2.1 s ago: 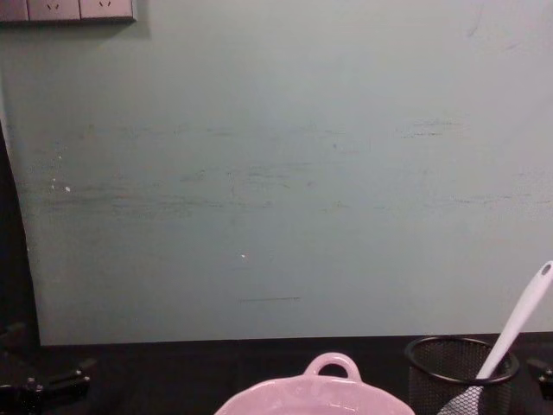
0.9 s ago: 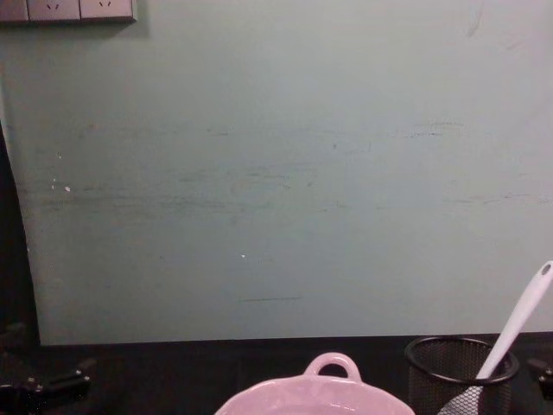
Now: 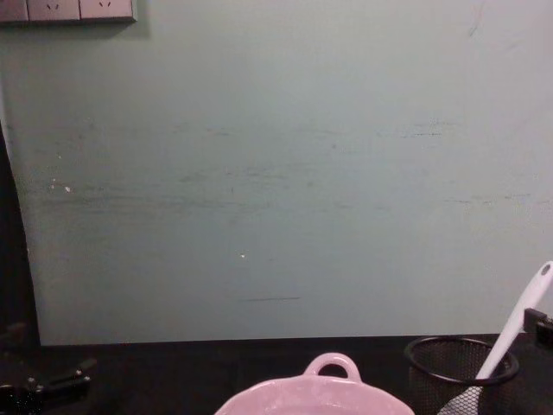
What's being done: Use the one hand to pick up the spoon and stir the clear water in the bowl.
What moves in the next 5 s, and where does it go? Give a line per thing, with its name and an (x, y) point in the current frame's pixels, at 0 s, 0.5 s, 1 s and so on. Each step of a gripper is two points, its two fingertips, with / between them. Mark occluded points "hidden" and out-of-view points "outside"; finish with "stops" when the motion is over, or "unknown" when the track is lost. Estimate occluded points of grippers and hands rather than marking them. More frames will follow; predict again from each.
white spatula: (494, 357) (494, 357) (494, 357) (495, 357) (495, 348) (489, 316) (475, 267) (474, 221) (469, 192) (468, 193) (431, 205)
robot's right gripper: (530, 318)/outside (508, 277)/outside (497, 268)/(548, 295) (502, 279)/(528, 295) (516, 276)/(524, 280) (485, 230)/(493, 231) (458, 180)/(465, 179) (453, 123)/(459, 122) (443, 102)/(450, 102) (445, 103)/(452, 103) (403, 114)/(410, 114)

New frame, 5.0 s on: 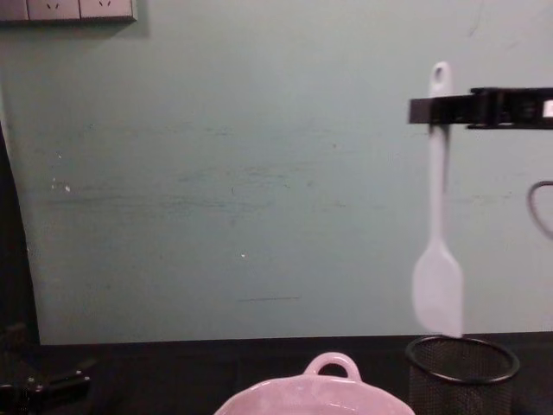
white spatula: (438, 201) (328, 256) (325, 281) (321, 305) (317, 330) (302, 344) (276, 344) (290, 328) (298, 326) (280, 337) (263, 348)
robot's right gripper: (414, 112)/(421, 112) (303, 167)/(310, 166) (253, 248)/(260, 245) (239, 252)/(246, 249) (290, 243)/(297, 240) (290, 259)/(298, 256) (239, 256)/(247, 253) (254, 240)/(261, 237) (306, 236)/(313, 233) (282, 247)/(289, 244) (238, 259)/(246, 257)

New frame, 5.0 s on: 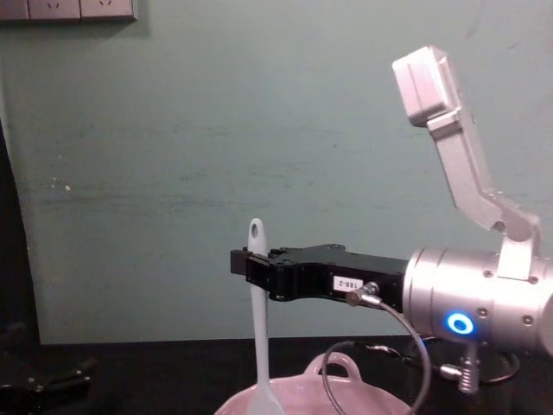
white spatula: (263, 348) (293, 340) (310, 345) (283, 358) (275, 344) (317, 339) (309, 354) (275, 353) (284, 345) (320, 343) (291, 356)
robot's right gripper: (238, 259)/(246, 257) (272, 247)/(280, 245) (300, 257)/(308, 254) (254, 268)/(261, 265) (248, 253)/(256, 250) (293, 250)/(300, 248) (290, 262)/(297, 259) (238, 265)/(246, 262) (264, 249)/(272, 247) (301, 251)/(308, 249) (268, 267)/(276, 264)

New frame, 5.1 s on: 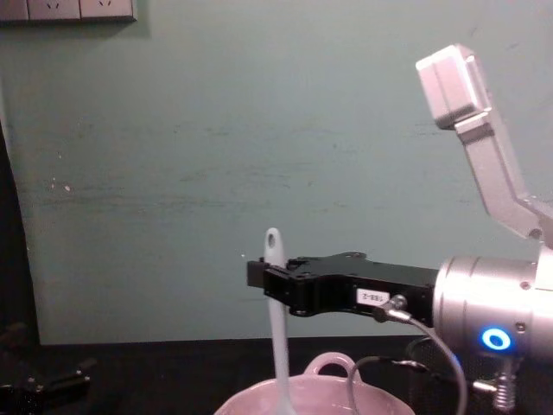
white spatula: (282, 360) (293, 344) (304, 328) (300, 341) (279, 358) (293, 347) (304, 331) (336, 261) (389, 212) (421, 254) (452, 295)
robot's right gripper: (256, 271)/(263, 267) (230, 257)/(238, 254) (277, 242)/(285, 240) (310, 251)/(317, 248) (253, 269)/(261, 266) (250, 258)/(258, 255) (281, 251)/(289, 249) (305, 163)/(313, 162) (388, 115)/(395, 115) (435, 155)/(442, 154) (450, 207)/(457, 207)

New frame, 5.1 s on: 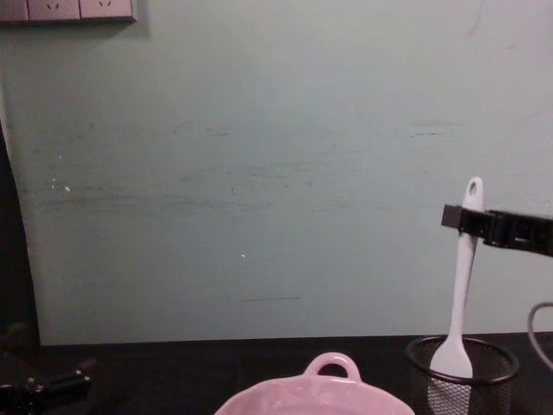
white spatula: (459, 303) (460, 323) (462, 340) (465, 347) (464, 351) stops
robot's right gripper: (449, 214)/(457, 215) (459, 248)/(465, 249) (467, 256)/(473, 258) (474, 267)/(479, 270) (471, 270)/(476, 274) (465, 269)/(478, 279) (469, 276)/(499, 298) (503, 286)/(544, 313) outside (535, 339)/outside (535, 338)/outside

